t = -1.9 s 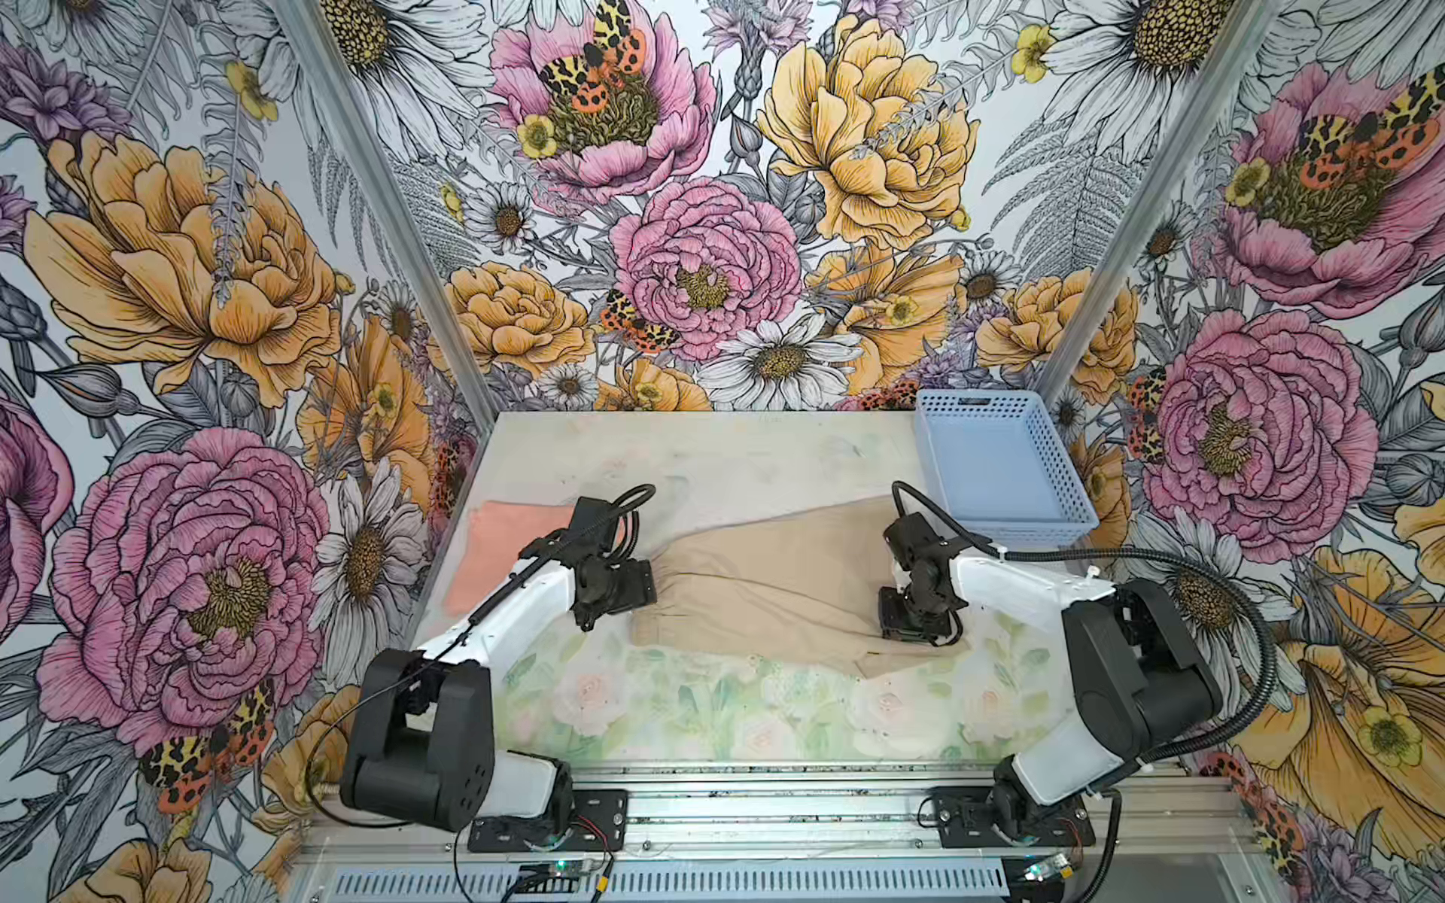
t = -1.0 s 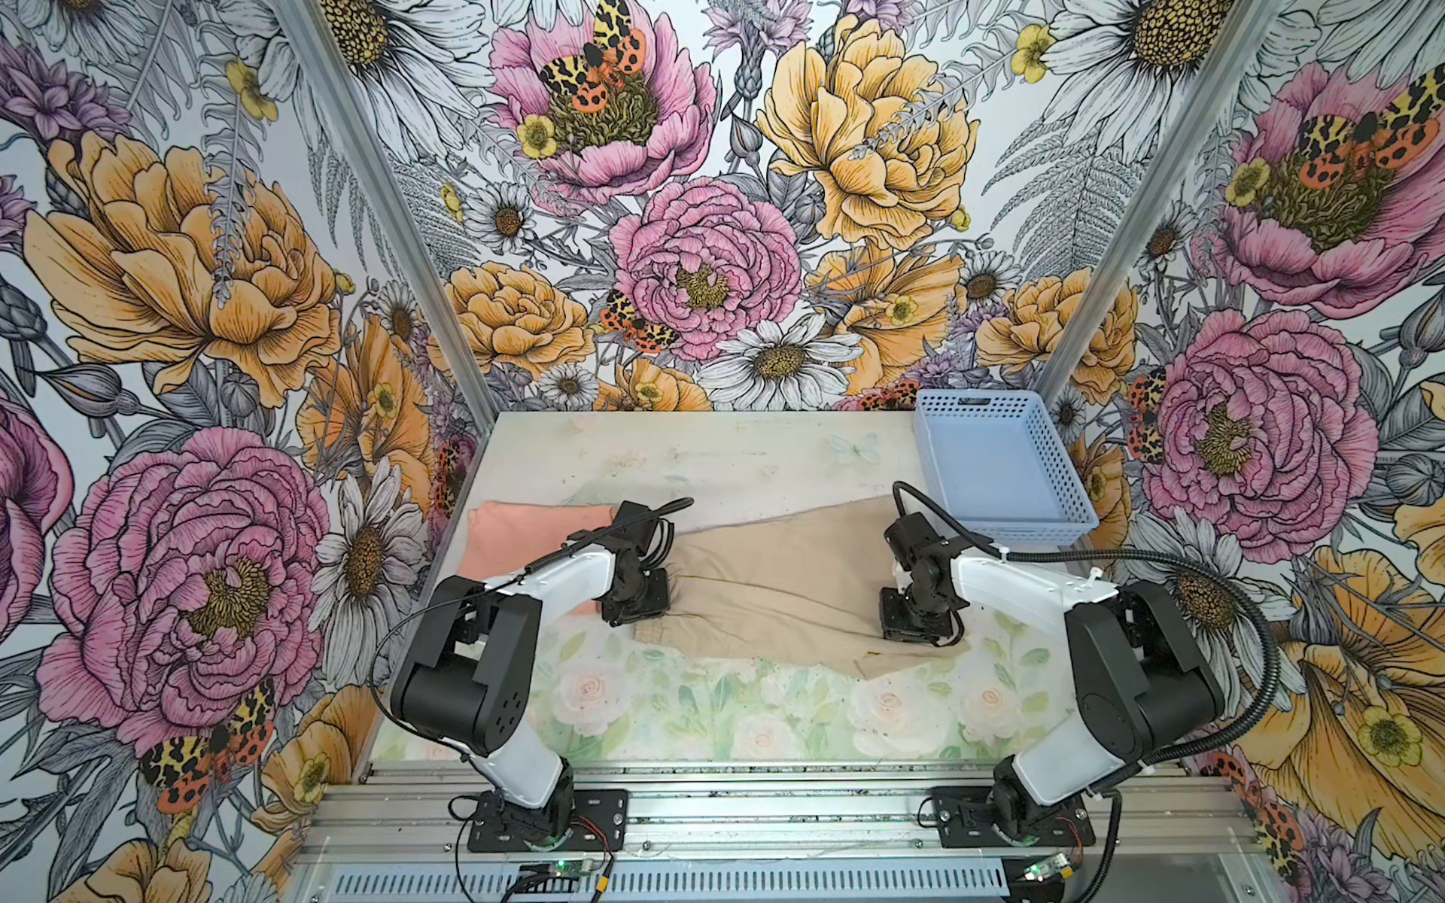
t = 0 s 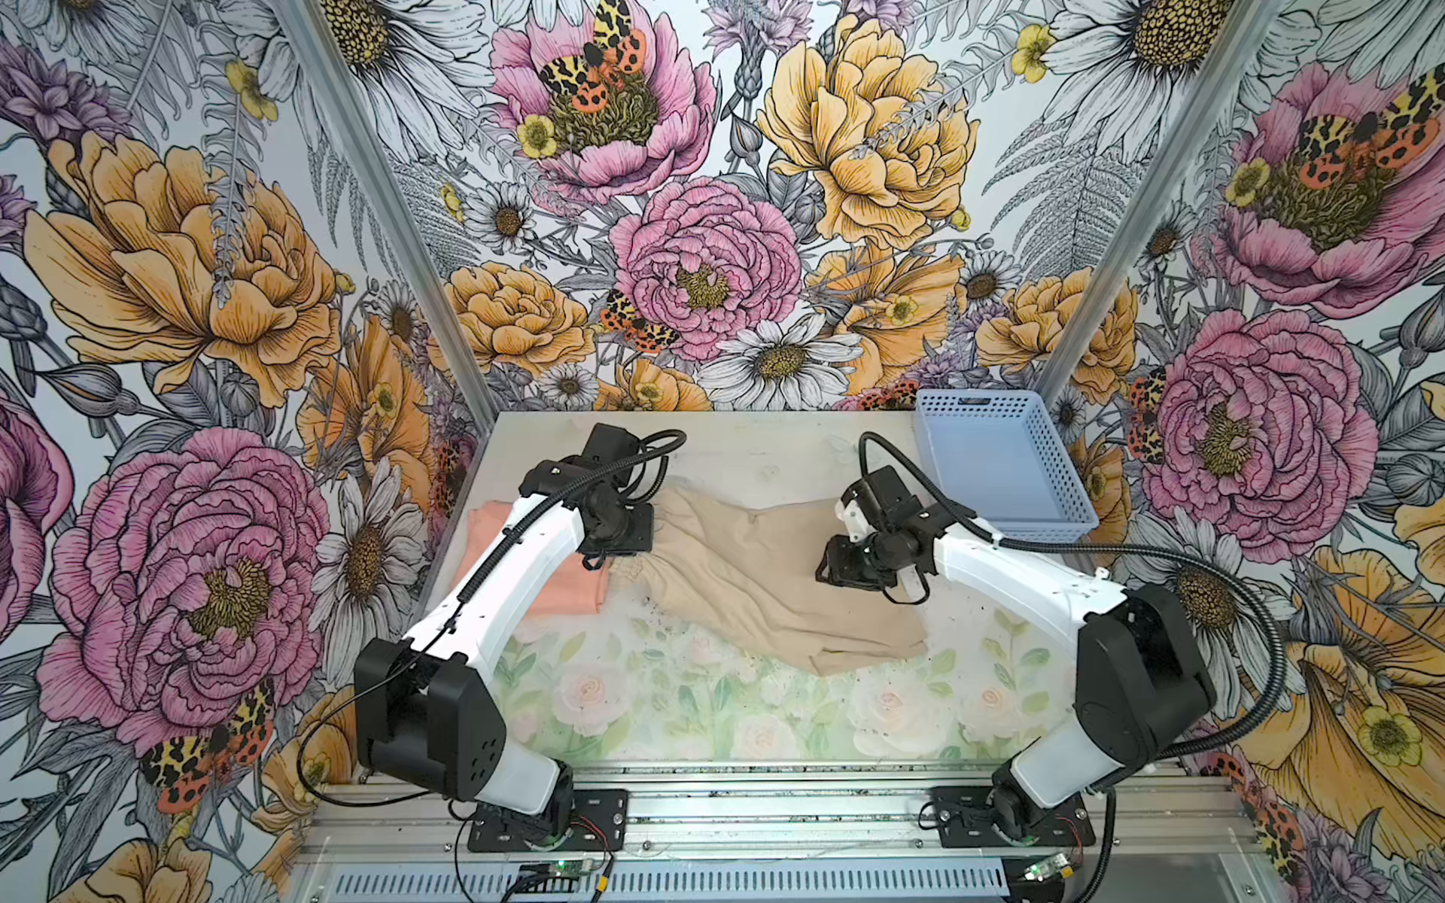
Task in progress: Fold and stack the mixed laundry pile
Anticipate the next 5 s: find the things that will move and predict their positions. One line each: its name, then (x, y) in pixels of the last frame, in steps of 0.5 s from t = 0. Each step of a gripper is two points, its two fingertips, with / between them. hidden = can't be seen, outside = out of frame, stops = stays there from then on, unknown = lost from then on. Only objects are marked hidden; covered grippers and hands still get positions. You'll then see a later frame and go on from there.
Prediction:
beige trousers: (777, 576) (770, 589) (763, 603) (774, 605) stops
robot's left gripper: (632, 544)/(636, 544) (633, 532)/(637, 532) (668, 542)/(671, 542) (750, 555)/(754, 556) (790, 576)/(828, 581) (746, 569)/(794, 570) (705, 580)/(751, 576) (700, 580)/(746, 574) (700, 581)/(745, 575) stops
robot's right gripper: (818, 577)/(839, 580) (715, 600)/(720, 601) (737, 586)/(746, 589) (842, 601)/(853, 605) (873, 610)/(886, 616) (853, 603)/(871, 608) (842, 590)/(862, 594) (845, 593)/(873, 601) (842, 592)/(863, 600) (841, 593)/(853, 597) (834, 555)/(835, 555)

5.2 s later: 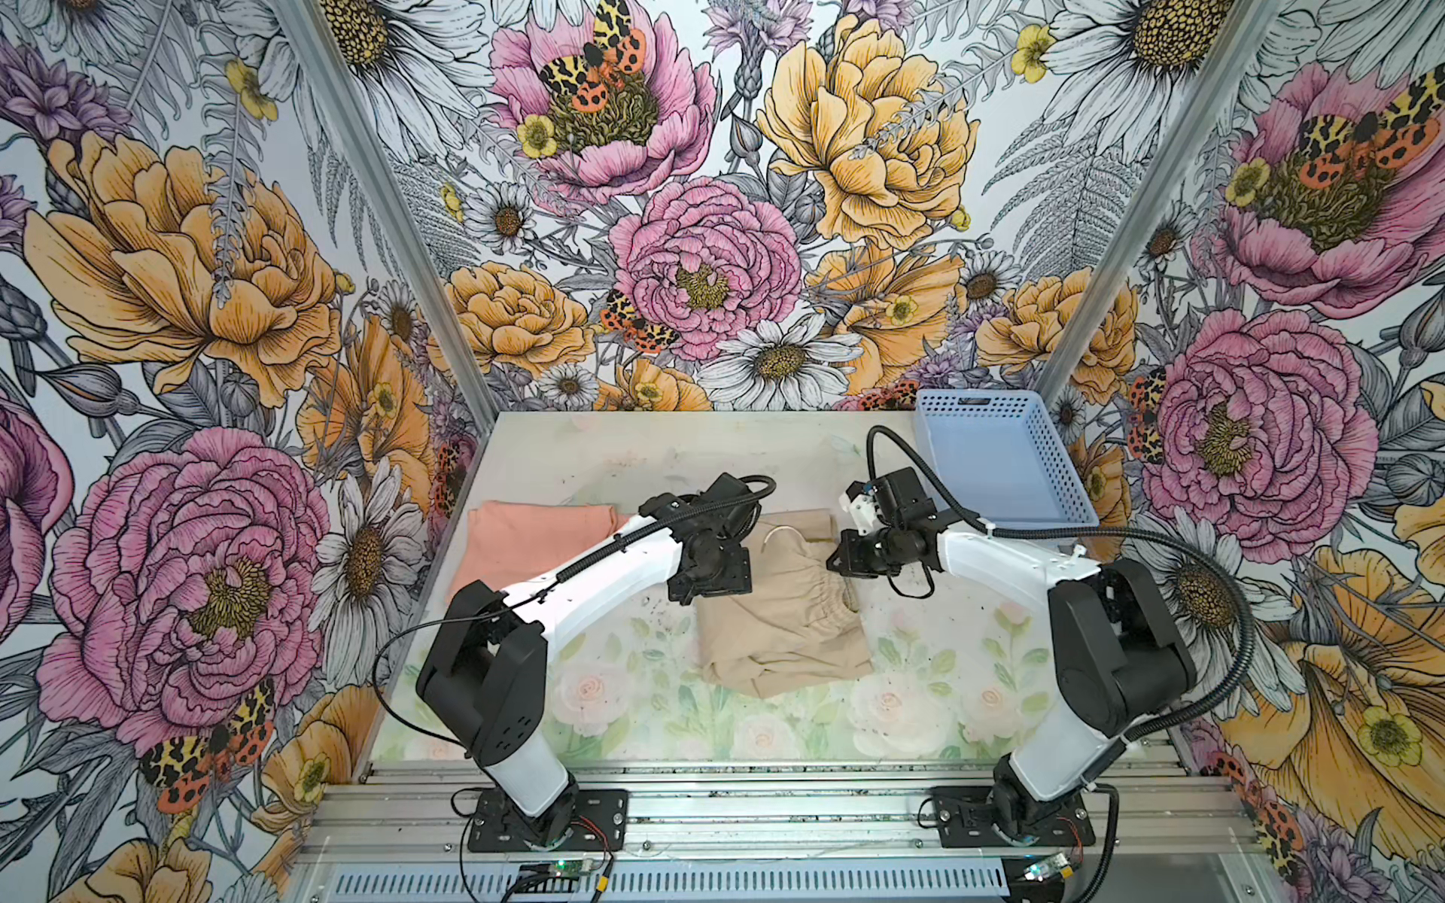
beige trousers: (781, 603) (782, 604) (783, 604) (783, 605) (781, 602) (777, 593) (760, 583) stops
robot's left gripper: (695, 589)/(740, 584) (697, 599)/(740, 594) (699, 596)/(742, 592) (706, 546)/(753, 555) (715, 534)/(756, 553) (692, 560)/(730, 570) (668, 623)/(711, 625) (668, 587)/(716, 582) (651, 573)/(704, 577) (662, 568)/(711, 573) (665, 571)/(710, 574)
robot's right gripper: (831, 564)/(832, 564) (850, 555)/(866, 556) (827, 593)/(841, 595) (827, 583)/(853, 587) (809, 653)/(845, 664) (817, 611)/(852, 618) (794, 552)/(826, 549) (777, 561)/(801, 560) (788, 593)/(818, 594) (815, 595)/(860, 604) (805, 590)/(840, 597)

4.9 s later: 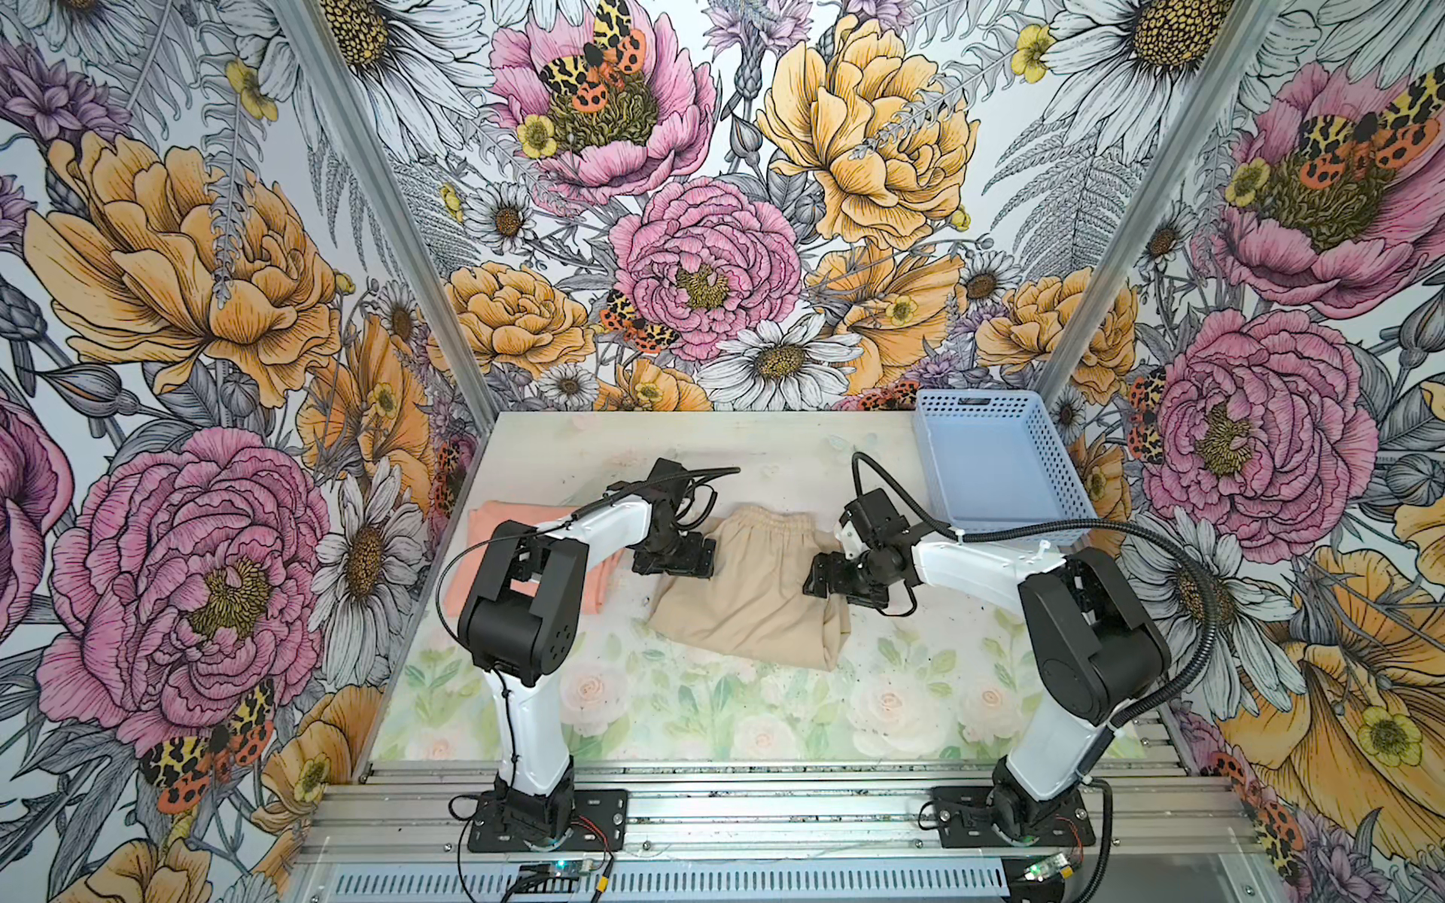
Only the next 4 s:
beige trousers: (750, 587) (747, 587) (735, 575) (668, 541) (556, 532) (539, 546) stops
robot's left gripper: (666, 570)/(712, 574) (680, 577)/(701, 577) (689, 575)/(689, 575) (621, 516)/(622, 516) (491, 518)/(493, 517) (478, 536)/(479, 536) (436, 532)/(495, 509) (507, 556)/(565, 537) (539, 548)/(595, 539)
robot's right gripper: (805, 592)/(845, 600) (808, 589)/(819, 591) (802, 588)/(803, 588) (733, 524)/(734, 524) (619, 518)/(620, 518) (600, 535)/(601, 535) (622, 529)/(652, 535) (740, 511)/(787, 503) (912, 534)/(969, 533)

